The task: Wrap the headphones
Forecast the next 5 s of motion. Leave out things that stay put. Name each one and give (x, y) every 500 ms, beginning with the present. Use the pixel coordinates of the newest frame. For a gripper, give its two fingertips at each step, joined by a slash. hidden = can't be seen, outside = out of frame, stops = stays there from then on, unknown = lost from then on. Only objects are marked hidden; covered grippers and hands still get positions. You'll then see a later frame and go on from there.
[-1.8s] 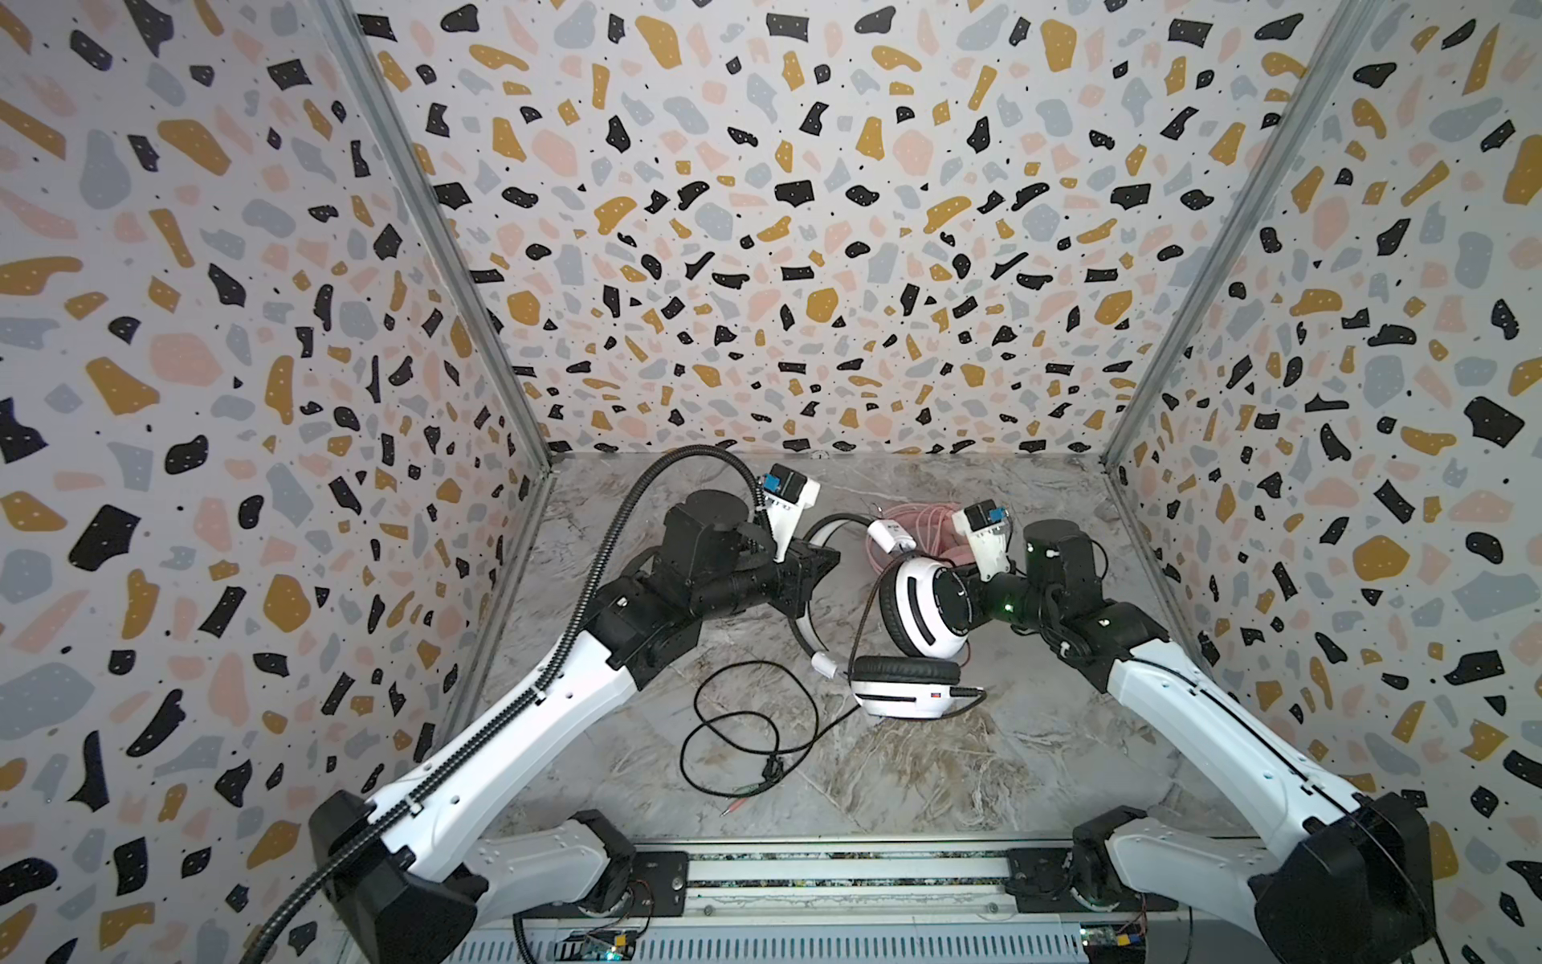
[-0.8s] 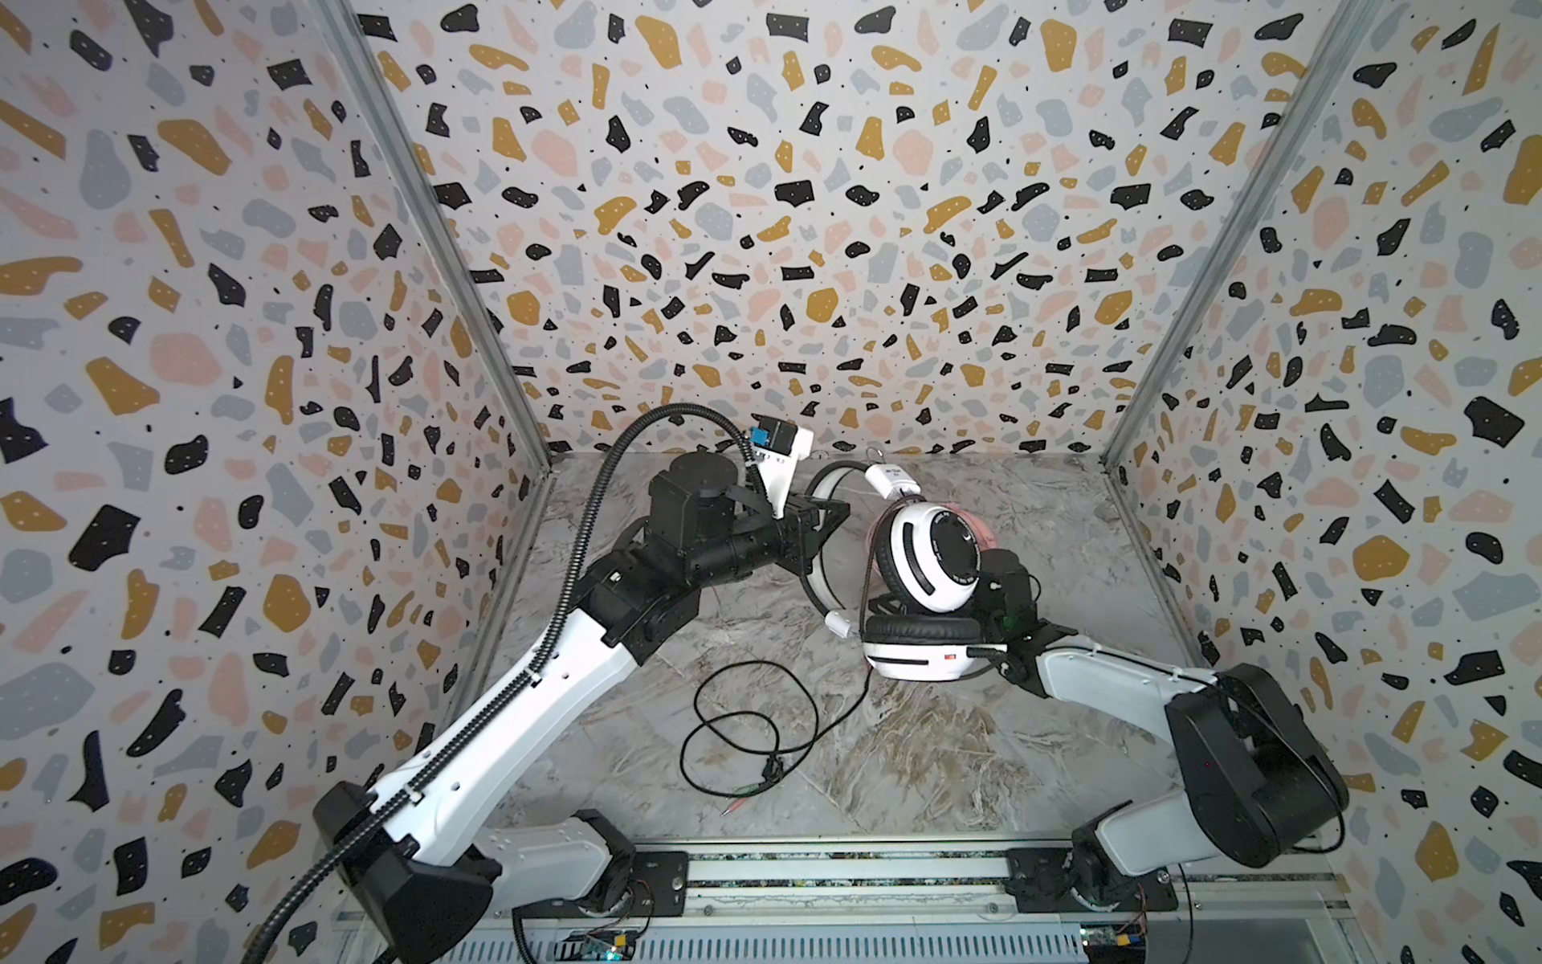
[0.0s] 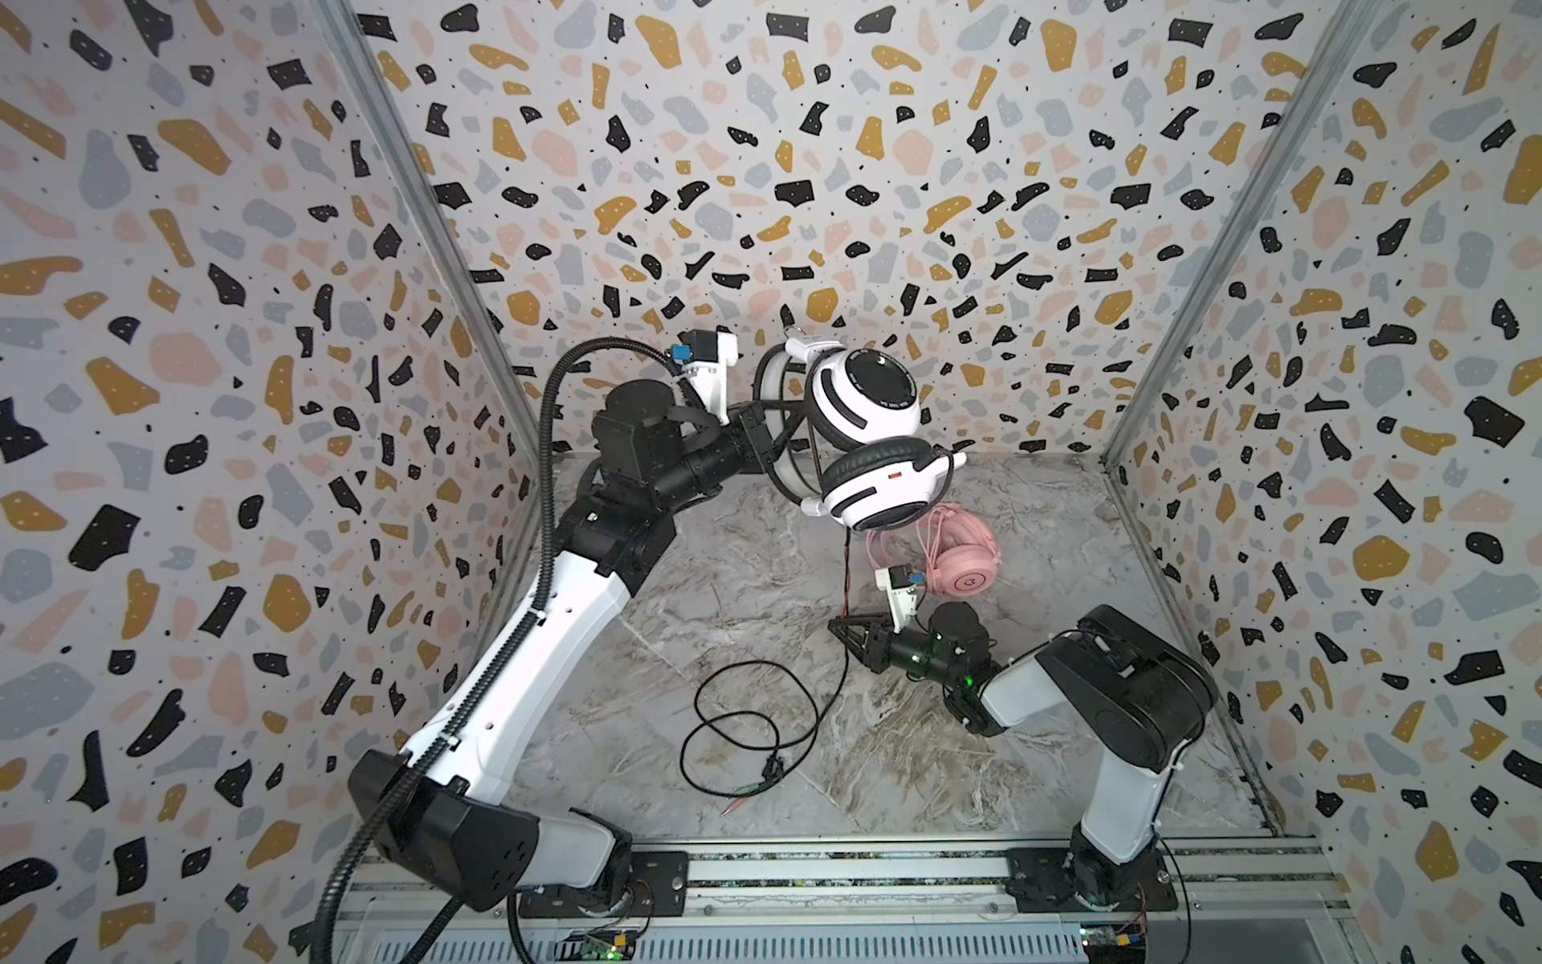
black and white wired headphones: (853, 434) (796, 425) (747, 442) (762, 492) (803, 574) (831, 636) (861, 672) (879, 662) (892, 620) (897, 596) (900, 578)
robot's left gripper: (805, 408)/(808, 408) (738, 391)/(741, 390) (655, 460)/(658, 457) (651, 486)/(655, 484) (716, 542)/(720, 543) (770, 570)/(773, 572) (812, 586)/(815, 589) (831, 557)/(834, 560) (831, 512)/(834, 515) (827, 497)/(831, 499) (828, 489)/(832, 491)
robot's right gripper: (830, 623)/(836, 620) (841, 639)/(842, 639) (859, 711)/(860, 710) (888, 700)/(889, 699) (941, 604)/(944, 602) (977, 542)/(980, 541) (945, 550)/(948, 548) (902, 609)/(914, 599) (894, 654)/(914, 638) (860, 717)/(876, 689) (835, 692)/(849, 669)

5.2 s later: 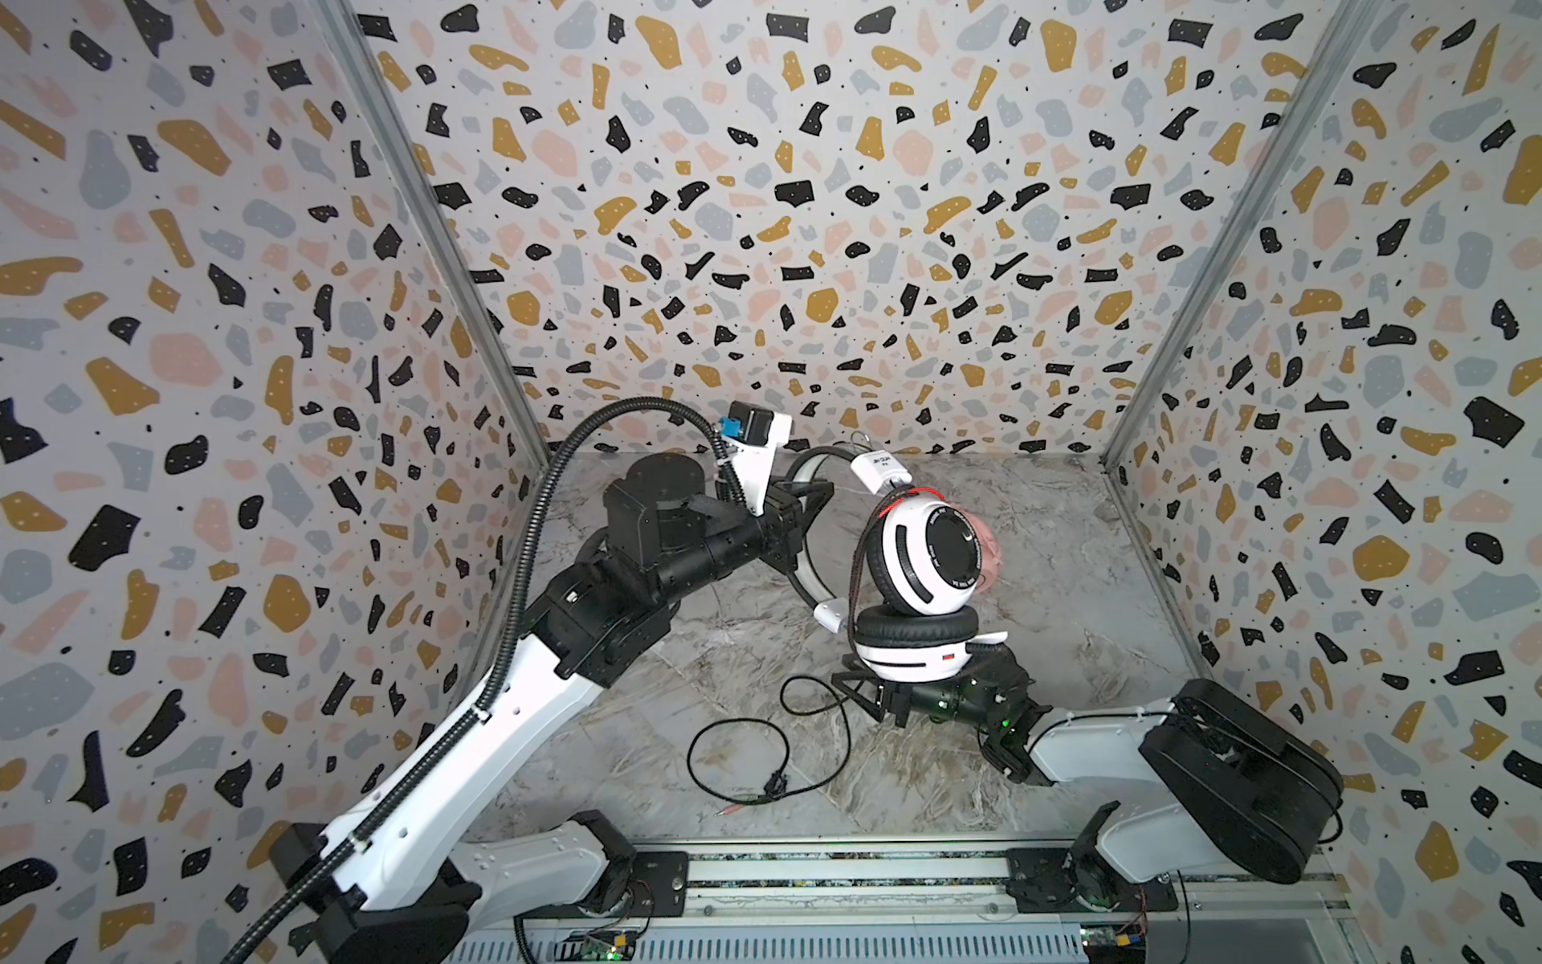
black and white wired headphones: (901, 574) (858, 504) (790, 463) (802, 535) (825, 597) (854, 650) (875, 672) (882, 701) (891, 660) (874, 577) (819, 506)
robot's left gripper: (829, 486)/(832, 488) (771, 458)/(775, 458) (691, 466)/(695, 464) (687, 526)/(692, 525) (742, 545)/(747, 546) (793, 578)/(797, 580) (823, 591)/(826, 594) (850, 594)/(852, 598) (848, 550)/(851, 554) (804, 496)/(807, 498) (720, 475)/(724, 474)
robot's right gripper: (833, 678)/(842, 662) (836, 669)/(836, 668) (829, 713)/(830, 712) (851, 681)/(852, 680) (935, 608)/(936, 607) (935, 585)/(936, 584) (909, 585)/(910, 584) (889, 610)/(898, 603) (869, 632)/(880, 621) (862, 640)/(867, 636) (843, 669)/(845, 667)

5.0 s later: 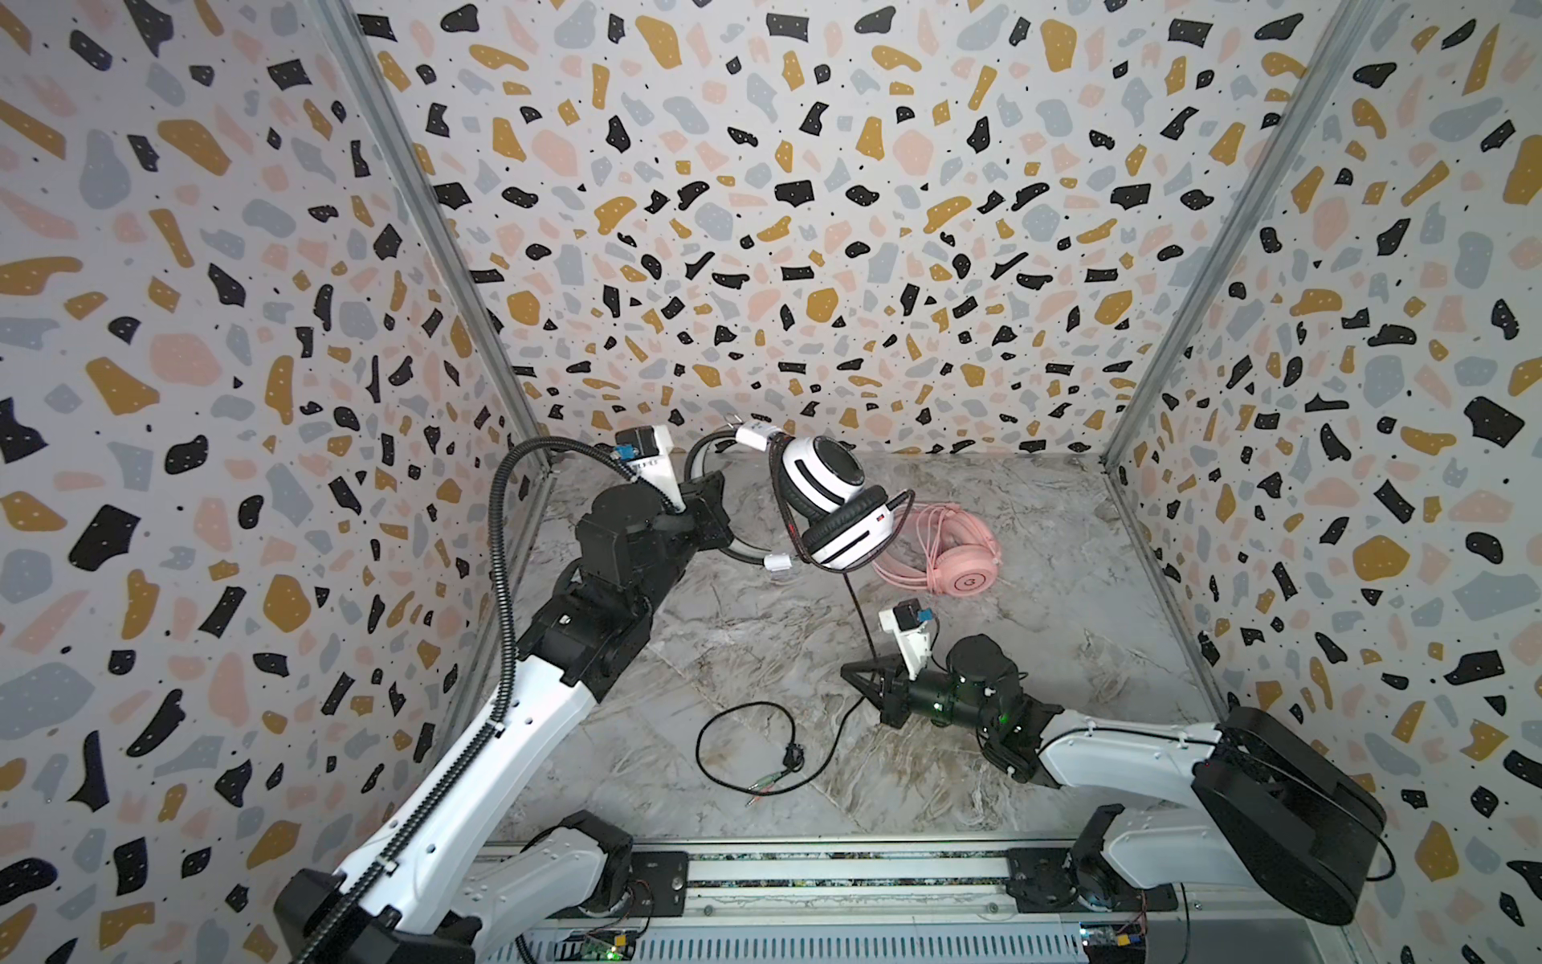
black and white wired headphones: (814, 501) (762, 495) (768, 529) (797, 593) (810, 594) (833, 556) (842, 527) (840, 523) (842, 524) (839, 513) (804, 474)
robot's left gripper: (715, 475)/(719, 474) (651, 510)/(655, 508) (669, 531)/(673, 530) (717, 555)/(721, 556) (718, 544)/(722, 546) (722, 485)/(727, 487) (724, 450)/(729, 452) (726, 452)/(731, 454) (727, 451)/(733, 453) (731, 448)/(736, 449) (696, 445)/(700, 444)
robot's right gripper: (842, 671)/(844, 670) (842, 689)/(844, 686) (865, 671)/(868, 667) (925, 613)/(931, 608) (911, 646)/(922, 638) (903, 684)/(932, 665) (859, 695)/(888, 665) (813, 685)/(839, 652) (806, 665)/(832, 632) (797, 651)/(801, 646) (834, 679)/(835, 677)

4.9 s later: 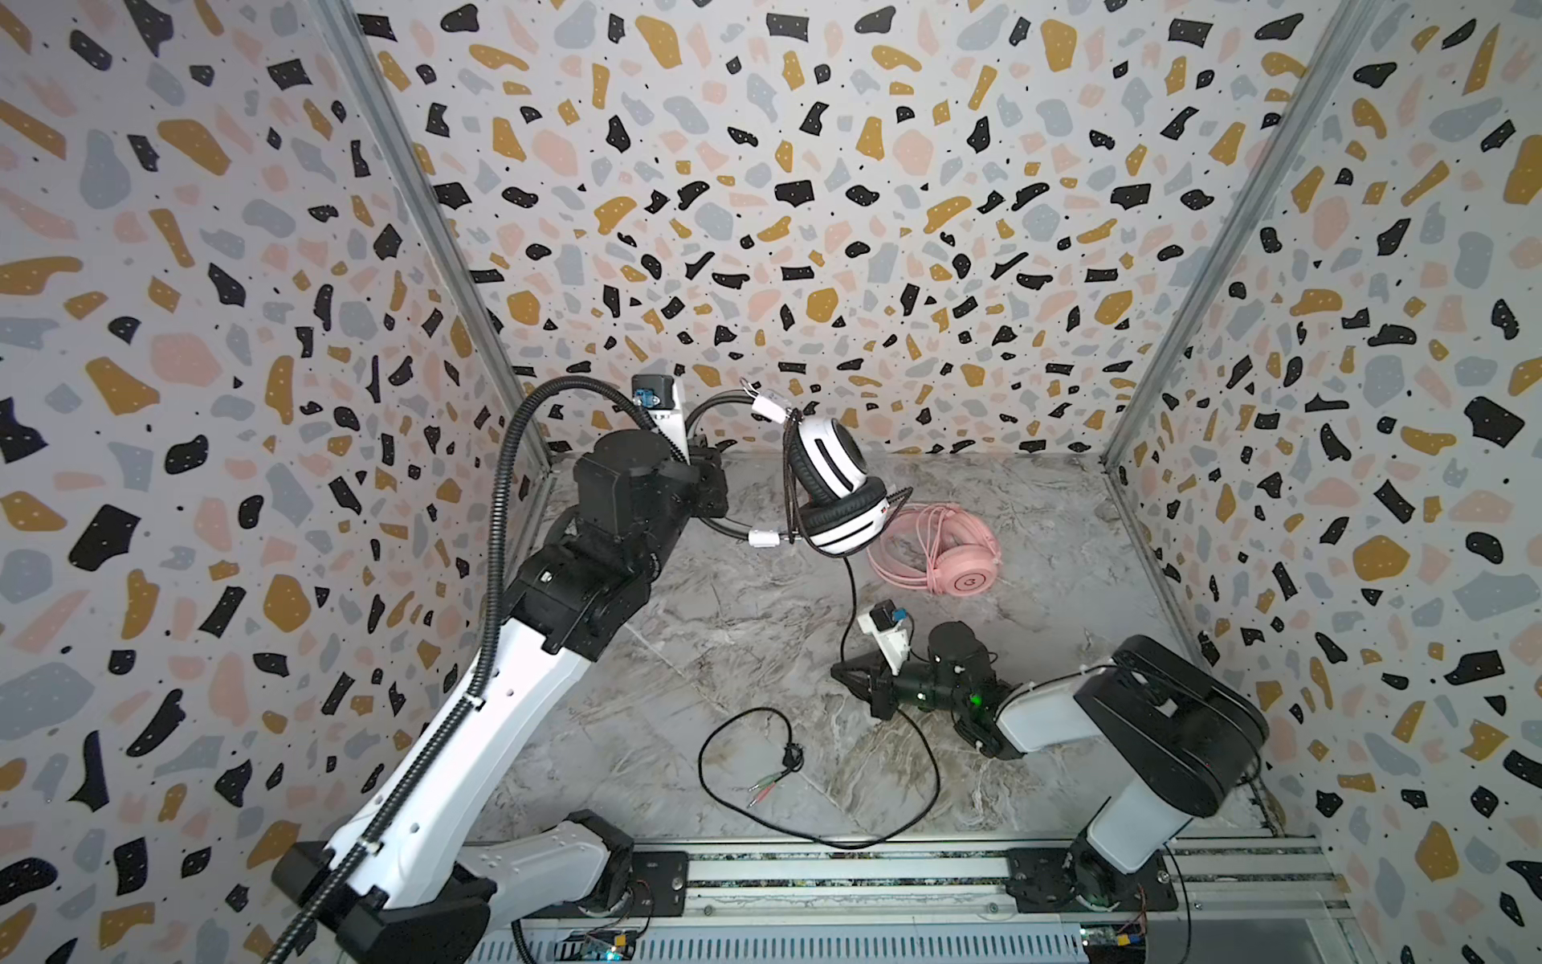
black and white wired headphones: (812, 477) (769, 462) (752, 484) (808, 595) (843, 660) (864, 680) (886, 680) (902, 648) (892, 557) (825, 508) (811, 542)
robot's left gripper: (702, 440)/(706, 440) (663, 466)/(668, 464) (655, 496)/(659, 494) (730, 551)/(734, 553) (790, 594)/(793, 597) (813, 591)/(816, 595) (852, 578)/(854, 581) (859, 556)/(863, 558) (808, 492)/(812, 493) (700, 495)/(705, 493) (695, 531)/(699, 529)
robot's right gripper: (831, 672)/(832, 671) (837, 748)/(838, 746) (869, 729)/(870, 727) (943, 578)/(945, 577) (961, 545)/(963, 544) (912, 611)/(914, 609) (890, 627)/(901, 614) (874, 623)/(886, 610) (862, 657)/(862, 656) (841, 701)/(841, 700) (876, 645)/(877, 644)

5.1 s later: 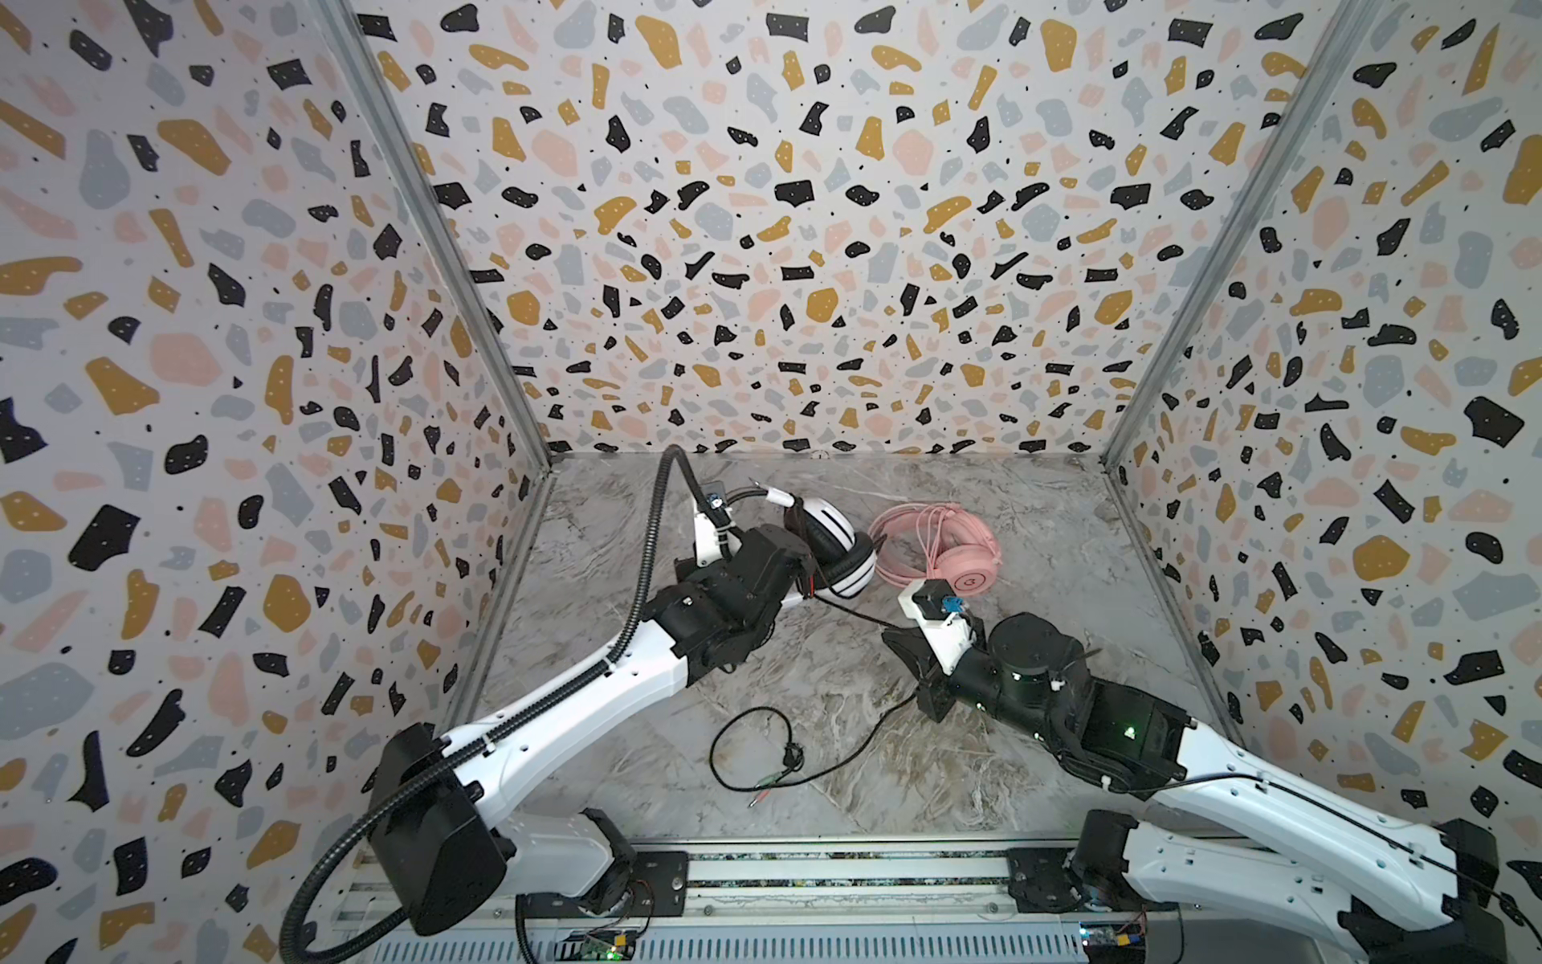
black and white wired headphones: (810, 547) (835, 639) (858, 688) (868, 681) (879, 677) (884, 670) (877, 651) (867, 540) (788, 453) (754, 484) (811, 571)
robot's left gripper: (700, 536)/(704, 535) (754, 562)/(759, 564) (804, 602)/(807, 605) (807, 580)/(811, 583) (817, 578)/(820, 581) (817, 577)/(820, 580) (806, 543)/(810, 546) (758, 486)/(763, 486) (672, 470)/(676, 468) (647, 503)/(651, 501) (718, 544)/(722, 544)
robot's right gripper: (882, 637)/(884, 635) (910, 586)/(916, 581) (921, 561)/(931, 554) (920, 563)/(929, 559) (931, 534)/(934, 533) (917, 559)/(919, 559) (926, 577)/(928, 577) (900, 622)/(903, 621) (874, 675)/(877, 672) (916, 650)/(918, 649) (945, 576)/(946, 575)

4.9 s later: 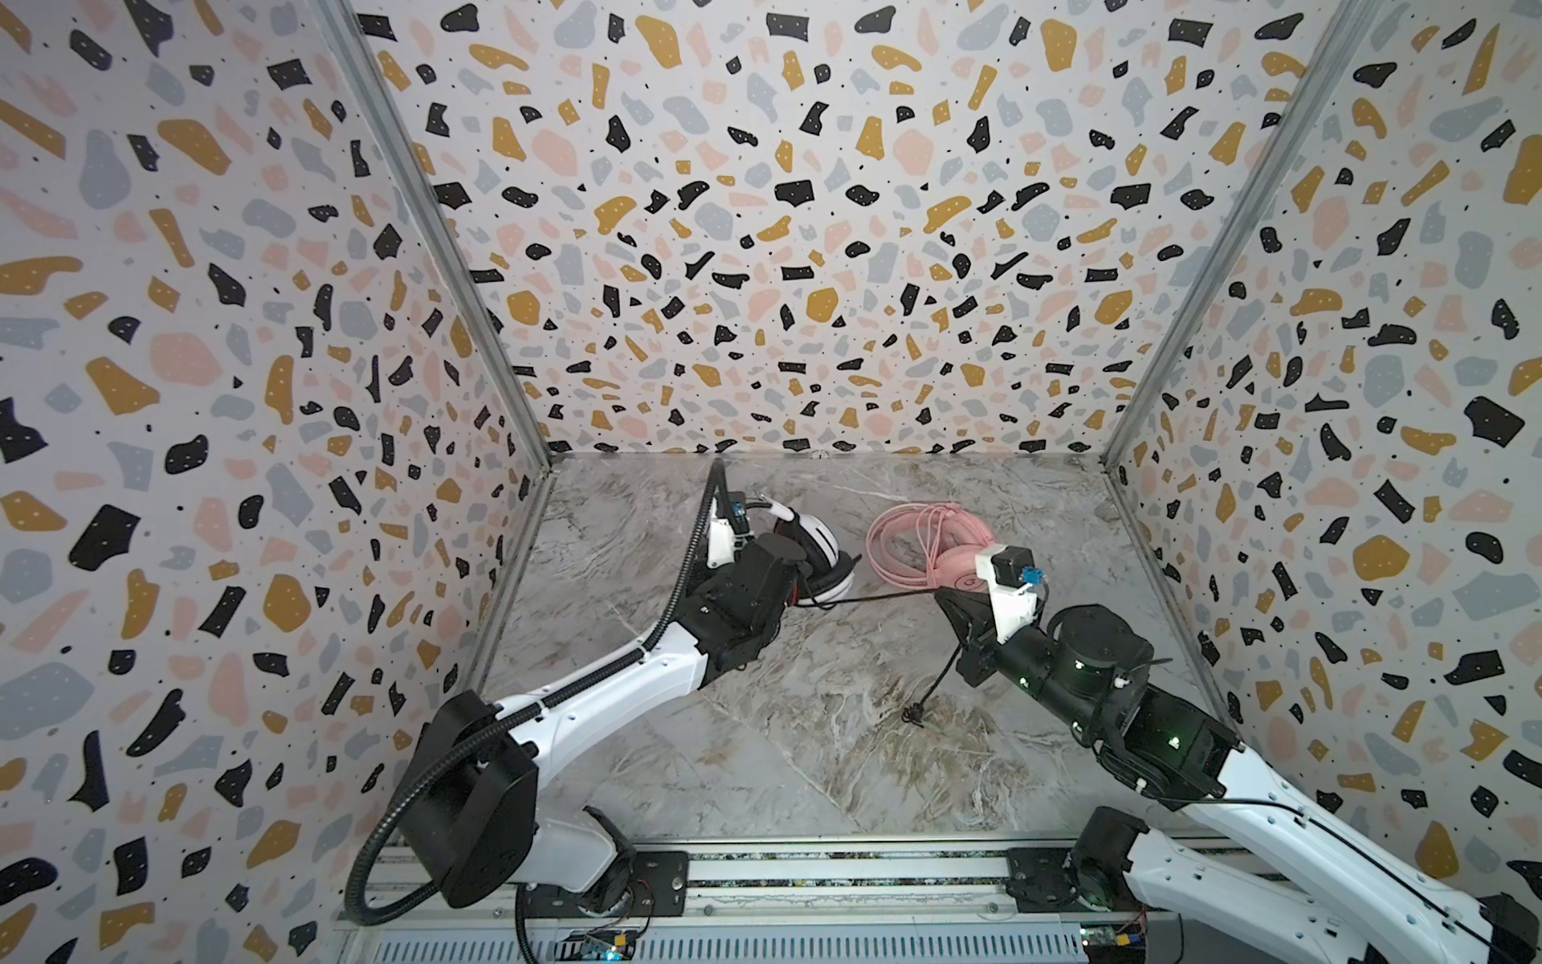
black and white wired headphones: (798, 554) (867, 636) (886, 692) (891, 713) (874, 634) (831, 540) (812, 559) (850, 617) (875, 651) (877, 676) (871, 693)
robot's left gripper: (698, 538)/(702, 538) (788, 571)/(792, 573) (836, 612)/(839, 615) (861, 600)/(864, 604) (808, 547)/(811, 549) (716, 522)/(720, 521) (692, 553)/(696, 552) (761, 581)/(765, 582) (793, 597)/(797, 599) (805, 608)/(809, 611) (807, 617)/(811, 620)
robot's right gripper: (938, 591)/(940, 590) (994, 544)/(996, 544) (950, 586)/(952, 585) (907, 625)/(912, 621) (880, 645)/(883, 643) (854, 686)/(856, 684) (855, 674)/(857, 670) (888, 614)/(892, 610) (905, 606)/(908, 602) (901, 602)/(905, 598) (901, 616)/(907, 609)

